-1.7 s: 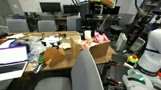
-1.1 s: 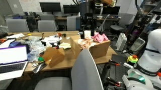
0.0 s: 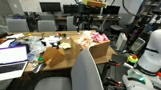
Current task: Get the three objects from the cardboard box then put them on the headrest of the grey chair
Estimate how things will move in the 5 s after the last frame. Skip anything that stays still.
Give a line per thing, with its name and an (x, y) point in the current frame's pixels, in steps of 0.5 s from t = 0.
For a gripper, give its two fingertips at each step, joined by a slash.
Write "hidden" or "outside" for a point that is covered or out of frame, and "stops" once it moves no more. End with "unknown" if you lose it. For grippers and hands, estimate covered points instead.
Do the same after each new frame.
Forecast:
gripper: (88, 31)/(79, 32) (85, 29)/(75, 28) (87, 32)/(78, 32) (90, 35)/(81, 36) (90, 39)/(82, 39) (89, 41)/(82, 40) (91, 44)/(83, 43) (91, 44)/(84, 43) (89, 45)/(85, 44) (87, 44)/(87, 44) (85, 36)/(84, 36)

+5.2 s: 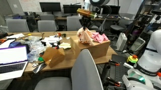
peach printed T-shirt: (85, 36) (84, 32) (83, 30) (83, 28) (83, 26) (85, 24) (85, 24) (84, 25) (84, 27) (85, 29) (86, 31)
gripper: (84, 30)/(84, 30) (85, 19)/(84, 19) (84, 16)/(84, 16) (85, 9)/(84, 8) outside outside outside outside outside outside (94, 1)/(94, 1)

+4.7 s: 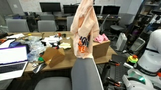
peach printed T-shirt: (85, 30) (86, 32) (87, 33) (88, 39) (86, 55) stops
gripper: outside (96, 2)/(95, 2) (97, 4)/(96, 4) (99, 6)/(96, 5) (103, 5)/(94, 4) (105, 9)/(94, 7) (104, 16)/(93, 14) (104, 23)/(94, 21) (107, 27)/(98, 26) (108, 33)/(99, 32) (105, 36)/(99, 34)

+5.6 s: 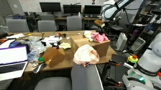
pink cloth: (99, 38) (99, 38) (99, 38) (99, 38) (100, 38) (100, 38) (100, 38) (100, 38) (100, 36) (100, 34) (98, 31)
gripper: (106, 36)/(102, 33) (104, 34)/(100, 31) (101, 34)/(97, 30) (100, 37)/(96, 34) (100, 40)/(97, 37) (101, 41)/(97, 37) (99, 40)/(97, 37) (98, 39)/(98, 38) (99, 37)/(98, 36) (100, 31)/(99, 31) (99, 26)/(98, 25)

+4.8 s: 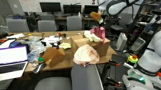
pink cloth: (99, 33) (97, 29) (95, 23) (95, 25) (95, 27) (96, 28) (100, 27) (104, 27) (106, 33) (105, 41) (104, 48)
gripper: (99, 28)/(99, 27) (98, 23)/(98, 23) (97, 17)/(97, 16) (94, 13)/(94, 12) (94, 15)/(93, 14) (98, 18)/(97, 17) (102, 17)/(101, 17) (103, 18)/(103, 18) (103, 23)/(103, 23) (103, 29)/(102, 29) (100, 34)/(99, 35)

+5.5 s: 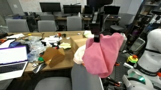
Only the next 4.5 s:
pink cloth: (102, 54) (103, 60) (106, 71) (107, 79) (106, 81) (104, 81) (104, 81) (104, 80) (101, 80) (98, 78)
gripper: (97, 40)/(96, 41) (97, 46)/(97, 47) (102, 57)/(101, 58) (110, 76)/(109, 77) (107, 79)/(107, 80) (101, 76)/(100, 78) (100, 76)/(99, 77) (101, 75)/(100, 76) (98, 74)/(97, 75) (92, 70)/(91, 70)

